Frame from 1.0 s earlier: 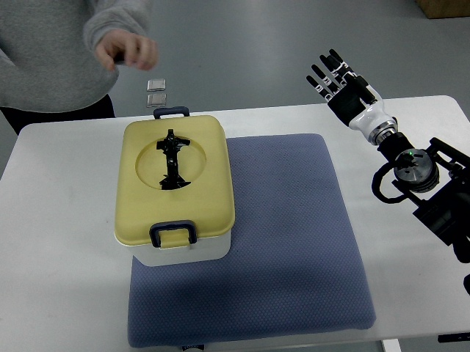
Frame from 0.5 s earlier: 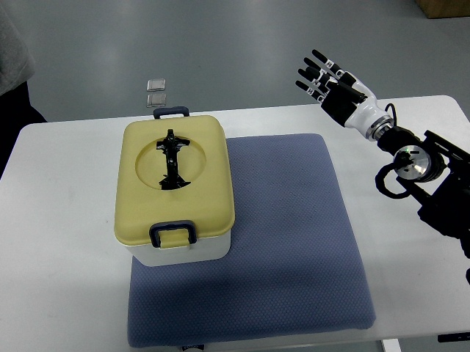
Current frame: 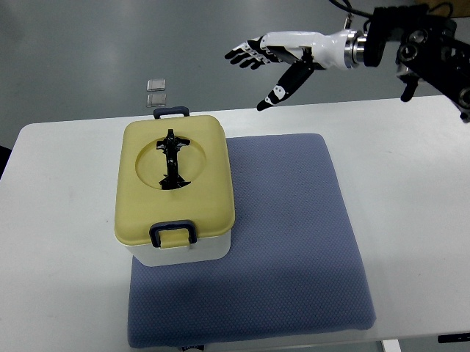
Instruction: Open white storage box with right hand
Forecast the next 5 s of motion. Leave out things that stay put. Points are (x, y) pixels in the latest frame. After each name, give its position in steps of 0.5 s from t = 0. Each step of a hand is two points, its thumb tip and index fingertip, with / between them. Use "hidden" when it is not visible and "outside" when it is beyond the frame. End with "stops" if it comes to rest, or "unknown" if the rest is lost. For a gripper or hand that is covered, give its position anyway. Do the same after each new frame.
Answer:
yellow lid with black handle: (175, 178) (175, 178) (175, 178) (175, 178) (174, 177) (169, 157) (238, 133) (326, 110) (323, 153) (301, 183) (291, 187)
right robot hand: (258, 109)/(226, 56) (195, 136)/(132, 88) (195, 169)/(136, 131) (184, 164)/(128, 121) (178, 154)/(148, 142) (170, 120)/(149, 121) (240, 99)/(220, 97) (330, 82)/(310, 75) (326, 126)/(308, 120) (300, 160)/(278, 149) (289, 148)/(264, 129)

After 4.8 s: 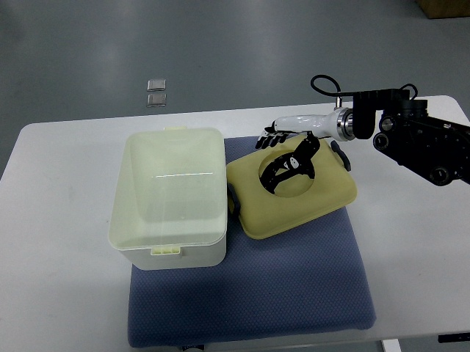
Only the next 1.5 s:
right robot hand: (284, 165)/(257, 147) (297, 123)/(274, 101) (310, 80)/(290, 54) (323, 38)/(307, 8)

